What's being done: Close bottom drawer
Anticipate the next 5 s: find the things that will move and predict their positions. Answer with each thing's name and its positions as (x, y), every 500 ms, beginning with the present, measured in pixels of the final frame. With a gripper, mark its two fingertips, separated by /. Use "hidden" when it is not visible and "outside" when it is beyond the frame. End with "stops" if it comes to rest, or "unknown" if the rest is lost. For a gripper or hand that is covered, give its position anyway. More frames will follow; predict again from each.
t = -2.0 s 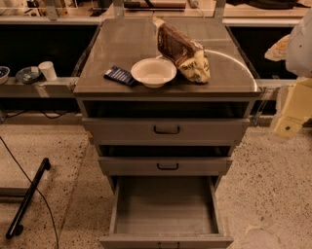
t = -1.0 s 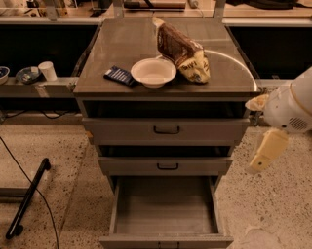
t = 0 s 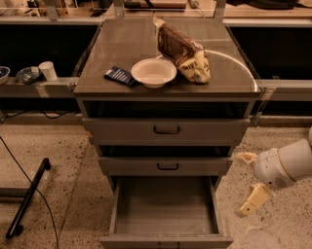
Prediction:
robot gripper with yellow fingers: (235, 157)/(238, 214) (236, 159)/(236, 218) (236, 166)/(229, 227) (243, 164)/(231, 222) (245, 166)/(236, 223) (247, 169)/(242, 226) (247, 172)/(249, 228) (243, 175)/(247, 231) (229, 188)/(241, 242) (228, 211)/(236, 246) (228, 231)/(229, 239)

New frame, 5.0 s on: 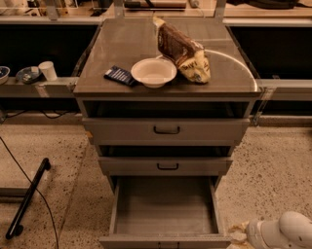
grey drawer with black handle: (166, 214) (166, 214) (166, 214) (166, 214) (166, 214) (166, 214) (166, 214) (166, 214) (166, 214) (166, 205) (166, 201)
robot gripper with yellow fingers: (228, 231)/(229, 239) (229, 238)/(230, 241) (220, 243)/(221, 246) (213, 247)/(214, 247) (208, 247)/(209, 247) (204, 247)/(205, 247) (198, 247)/(199, 247) (195, 247)/(196, 247) (194, 247)/(195, 247) (196, 233)/(199, 247) (195, 227)/(198, 247)

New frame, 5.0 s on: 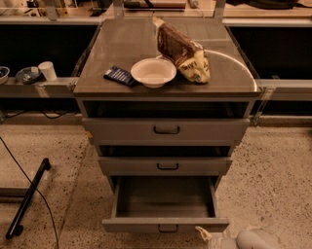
grey drawer with black handle: (166, 201) (166, 201) (166, 201) (166, 201) (166, 200) (166, 200) (166, 199) (165, 191) stops
robot gripper with yellow fingers: (195, 227)/(198, 247) (188, 228)/(189, 246) (185, 231)/(185, 238) (183, 230)/(183, 233) (182, 229)/(183, 232) (182, 228)/(183, 235) (183, 225)/(182, 243) (187, 214)/(190, 247) (186, 213)/(189, 240) (183, 217)/(184, 226) (183, 214)/(183, 217)

